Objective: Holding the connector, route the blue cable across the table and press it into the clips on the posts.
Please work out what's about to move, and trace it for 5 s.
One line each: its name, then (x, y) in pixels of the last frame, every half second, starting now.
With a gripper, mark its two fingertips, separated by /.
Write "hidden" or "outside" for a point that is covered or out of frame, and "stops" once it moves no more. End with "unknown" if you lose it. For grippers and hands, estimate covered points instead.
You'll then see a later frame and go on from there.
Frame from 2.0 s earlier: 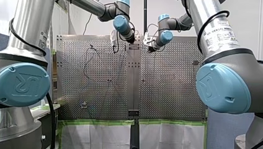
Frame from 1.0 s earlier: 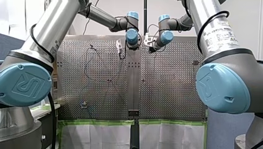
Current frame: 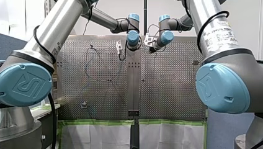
blue cable with connector: (106, 72) (107, 71) (107, 70) (108, 71) (109, 72) (110, 73) (111, 74) stops
left gripper: (132, 49)/(134, 49) (131, 54)/(133, 54) (132, 60)/(134, 60) (133, 70)/(134, 70) (133, 81)/(135, 81) (134, 86)/(135, 86) (134, 86)/(135, 86) (133, 85)/(134, 85) (132, 83)/(133, 83) (132, 83)/(134, 82) (135, 82)/(137, 81)
right gripper: (149, 52)/(150, 53) (149, 56)/(150, 57) (151, 65)/(152, 65) (152, 70)/(154, 71) (154, 75)/(155, 76) (155, 79)/(156, 80) (156, 81)/(158, 82) (158, 83)/(159, 84) (160, 82)/(161, 83) (161, 81)/(162, 82) (164, 81)/(165, 82)

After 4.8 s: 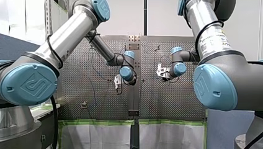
left gripper: (133, 83)/(135, 83) (137, 80)/(140, 79) (144, 81)/(147, 80) (151, 86)/(154, 86) (153, 83)/(156, 83) (154, 80)/(157, 80) (154, 81)/(157, 81) (155, 83)/(157, 83) (156, 83)/(157, 83) (157, 81)/(158, 81) (156, 74)/(157, 74)
right gripper: (162, 81)/(164, 82) (167, 82)/(168, 83) (170, 82)/(171, 83) (171, 82)/(172, 83) (171, 82)/(172, 83) (171, 82)/(172, 83) (171, 82)/(172, 83) (171, 82)/(172, 83) (171, 82)/(173, 82) (172, 80)/(173, 81) (172, 70)/(173, 70)

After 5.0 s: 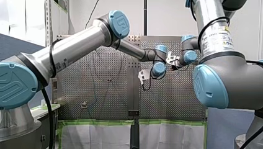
left gripper: (156, 74)/(157, 74) (157, 61)/(158, 61) (157, 57)/(159, 57) (156, 56)/(157, 56) (155, 55)/(156, 55) (154, 54)/(155, 54) (153, 54)/(154, 54) (152, 56)/(153, 56) (152, 56)/(153, 56) (151, 55)/(154, 54) (152, 54)/(155, 52)
right gripper: (172, 70)/(173, 70) (172, 59)/(173, 60) (169, 51)/(171, 52) (168, 49)/(170, 50) (168, 47)/(169, 48) (167, 46)/(168, 47) (167, 49)/(168, 49) stops

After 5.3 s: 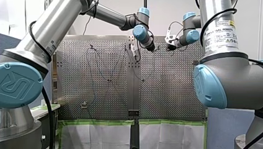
left gripper: (152, 52)/(155, 51) (144, 45)/(147, 44) (134, 38)/(136, 37) (130, 35)/(133, 35) (130, 45)/(133, 45) (130, 62)/(133, 62) (129, 78)/(132, 78) (123, 89)/(126, 89) (118, 98)/(121, 98) stops

